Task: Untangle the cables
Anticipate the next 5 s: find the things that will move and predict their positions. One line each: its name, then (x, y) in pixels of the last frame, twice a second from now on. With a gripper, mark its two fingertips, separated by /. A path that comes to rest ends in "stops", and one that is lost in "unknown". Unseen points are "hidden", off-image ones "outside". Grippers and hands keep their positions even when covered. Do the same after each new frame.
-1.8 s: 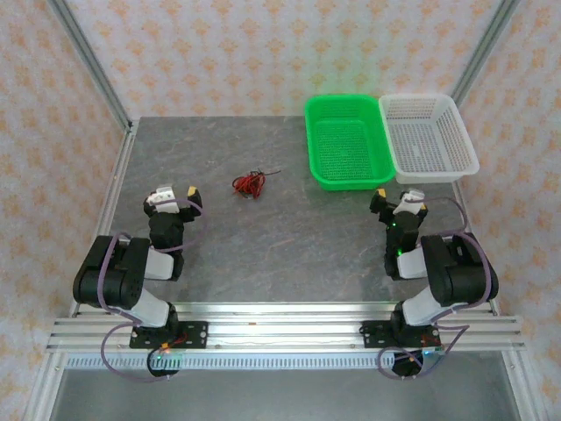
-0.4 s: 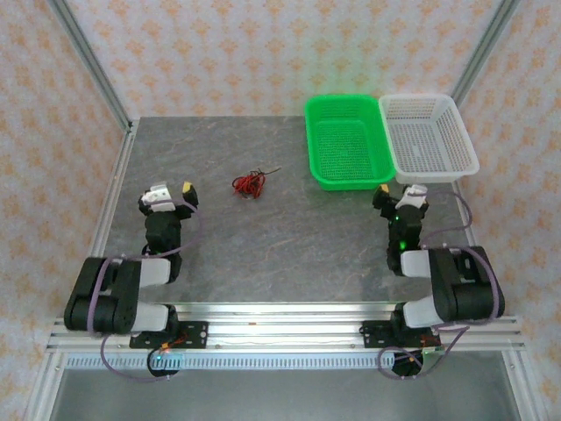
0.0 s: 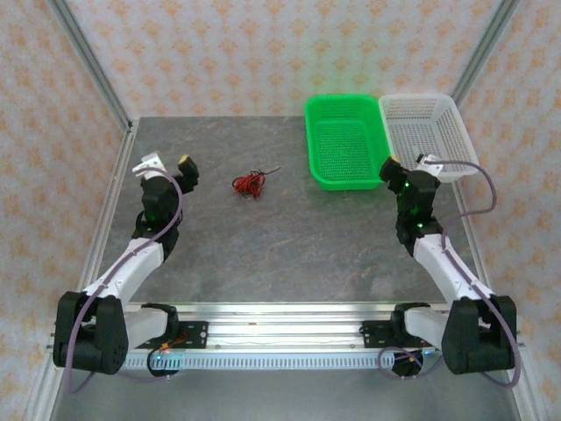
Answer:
tangled bundle of red and black cables: (251, 183) (251, 183) (251, 183) (254, 183) (257, 186) (268, 195) (270, 200) (270, 199) (270, 205) (276, 211) (280, 216)
single red cable: (251, 184) (251, 184) (251, 184) (255, 183) (258, 186) (269, 195) (270, 199) (270, 198) (270, 203) (276, 210) (281, 215)
robot's left gripper: (158, 169)/(184, 158) (218, 182)/(244, 179) (229, 179)/(253, 180) (241, 185)/(251, 185) (247, 193)/(247, 193) (261, 202)/(262, 202) (261, 209)/(262, 209) (261, 208)/(262, 208) (253, 210)/(268, 210) (254, 205)/(274, 207) (261, 209)/(281, 211)
robot's right gripper: (395, 160)/(423, 173) (382, 176)/(408, 190) (375, 183)/(400, 198) (373, 185)/(397, 200) (350, 189)/(374, 200) (279, 216)/(302, 216) (271, 208)/(292, 207) (271, 207)/(280, 206) (278, 209)/(278, 208) (288, 214)/(289, 213) (290, 214)/(290, 213)

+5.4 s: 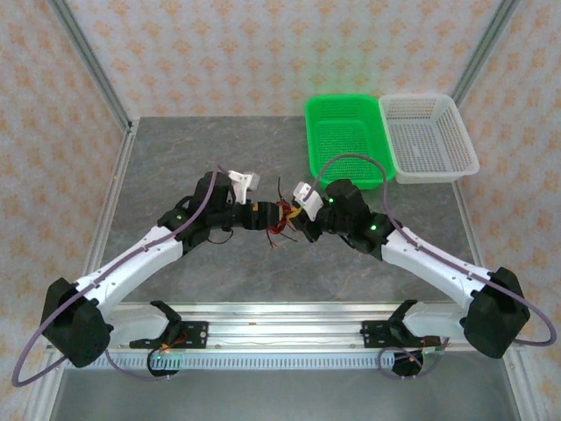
tangled bundle of red and black cables: (280, 218) (285, 218) (281, 214) (272, 208) (268, 205) (266, 205) (264, 206) (261, 207) (263, 208) (280, 192) (291, 185)
single red cable: (280, 217) (285, 218) (282, 214) (273, 207) (268, 205) (266, 205) (264, 206) (261, 207) (263, 207) (280, 192) (290, 185)
robot's left gripper: (265, 210)/(281, 212) (278, 208)/(278, 208) (273, 207)/(273, 207) (261, 203)/(262, 203) (258, 200)/(258, 200) (258, 200)/(259, 200) (258, 200)/(258, 200) (241, 200)/(241, 200) (225, 200)/(241, 198) (231, 204)/(247, 205) (268, 217)/(284, 220)
robot's right gripper: (289, 215)/(290, 214) (294, 213)/(295, 212) (301, 204)/(305, 202) (299, 198)/(314, 199) (290, 204)/(297, 218) (272, 197)/(278, 212) (267, 201)/(268, 204) (267, 202)/(267, 202) (272, 213)/(272, 212) (289, 190)/(290, 190) (300, 184)/(301, 184)

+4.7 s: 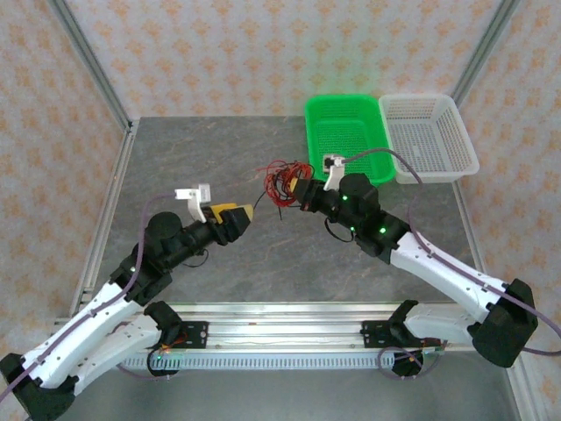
tangled bundle of red and black cables: (287, 182) (295, 186) (294, 185) (294, 184) (291, 185) (286, 188) (275, 199) (277, 189) (276, 186) stops
single red cable: (286, 182) (293, 186) (293, 184) (293, 183) (290, 184) (287, 187) (277, 198) (279, 189) (277, 186) stops
robot's left gripper: (237, 205)/(252, 207) (279, 212)/(297, 214) (259, 194)/(279, 192) (270, 192)/(287, 192) (281, 189)/(281, 189) (266, 188)/(267, 188) (263, 195)/(264, 195) (264, 187)/(265, 188) (264, 182)/(265, 182) (268, 186)/(268, 187) (260, 182)/(261, 183)
robot's right gripper: (294, 181)/(295, 181) (300, 185)/(301, 186) (302, 182)/(302, 182) (301, 181)/(301, 181) (300, 183)/(300, 184) (304, 191)/(306, 190) (306, 192)/(327, 191) (307, 178)/(306, 201) (288, 169)/(284, 194) (284, 165)/(280, 190) (279, 179)/(279, 181)

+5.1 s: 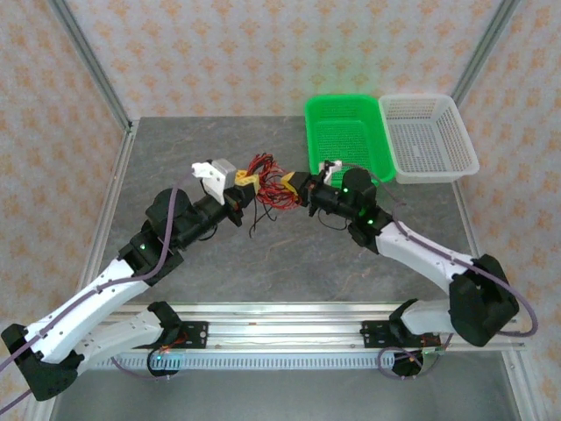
tangled bundle of red and black cables: (273, 185) (288, 189) (274, 212) (259, 219) (256, 221) (258, 224) (259, 225) (257, 223) stops
single red cable: (274, 185) (292, 191) (279, 214) (264, 220) (260, 222) (262, 225) (264, 226) (263, 224) stops
robot's left gripper: (255, 174)/(256, 175) (255, 170)/(256, 170) (243, 203)/(244, 202) (214, 212)/(234, 204) (223, 186)/(233, 182) (242, 203)/(242, 203) (244, 201)/(244, 201) (230, 203)/(235, 200) (219, 166)/(234, 162) (201, 178)/(228, 170) (205, 181)/(231, 177)
robot's right gripper: (283, 180)/(283, 181) (314, 182)/(315, 182) (302, 213)/(303, 213) (317, 226)/(324, 228) (286, 205)/(295, 207) (263, 211)/(275, 212) (303, 235)/(313, 236) (332, 236)/(342, 238) (301, 208)/(312, 210) (269, 209)/(277, 215) (255, 201)/(263, 209)

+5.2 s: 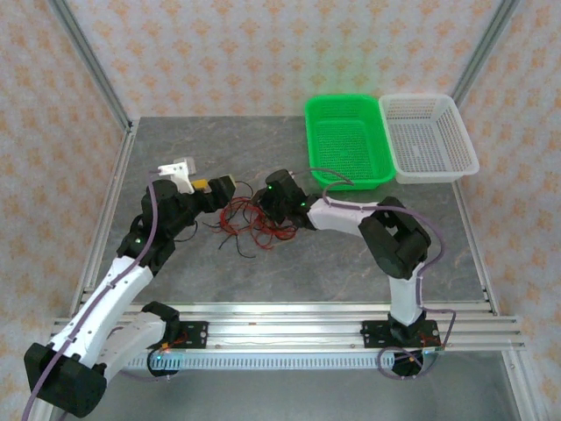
single red cable: (261, 221) (262, 213) (264, 204) (265, 196) (265, 189) (265, 182) (279, 145) (348, 104) (407, 100) (430, 114) (417, 137)
robot's left gripper: (206, 181)/(230, 177) (204, 183)/(225, 180) (205, 186)/(225, 184) (211, 177)/(233, 178) (240, 175)/(264, 181) (255, 176)/(275, 179) (242, 203)/(261, 204) (237, 211)/(258, 212) (239, 178)/(268, 182) (238, 173)/(263, 179) (224, 184)/(249, 186)
robot's right gripper: (255, 200)/(260, 205) (258, 196)/(258, 196) (256, 163)/(256, 163) (259, 155)/(259, 156) (255, 156)/(255, 156) (261, 148)/(261, 148) (276, 114)/(276, 114) (350, 39)/(350, 39) (432, 30)/(432, 30) (440, 62)/(440, 62) (418, 100)/(418, 100)

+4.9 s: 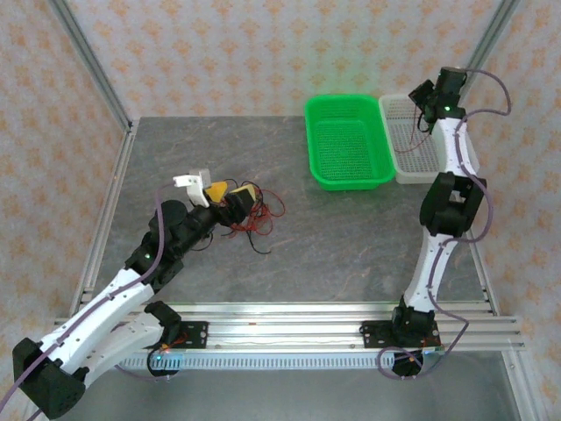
tangled bundle of red and black cables: (249, 213) (249, 213) (249, 213) (249, 213) (249, 213) (252, 213) (259, 214) (267, 215) (265, 216) (258, 216) (258, 209)
single red cable: (417, 133) (416, 149) stops
robot's left gripper: (226, 183)/(251, 186) (216, 187)/(243, 185) (212, 195)/(239, 189) (221, 196)/(246, 189) (244, 195)/(265, 190) (255, 193)/(262, 192) (265, 178)/(266, 178) (272, 151)/(272, 151) (273, 148)/(273, 148) (273, 122)/(273, 122) (270, 103)/(270, 103)
robot's right gripper: (420, 92)/(421, 92) (411, 135)/(411, 136) (413, 131)/(427, 143) (434, 119)/(453, 134) (408, 166)/(427, 179) (400, 184)/(413, 194) (360, 190)/(371, 198) (303, 193)/(311, 199) (263, 185)/(271, 190) (259, 212)/(268, 218) (270, 218)/(281, 223)

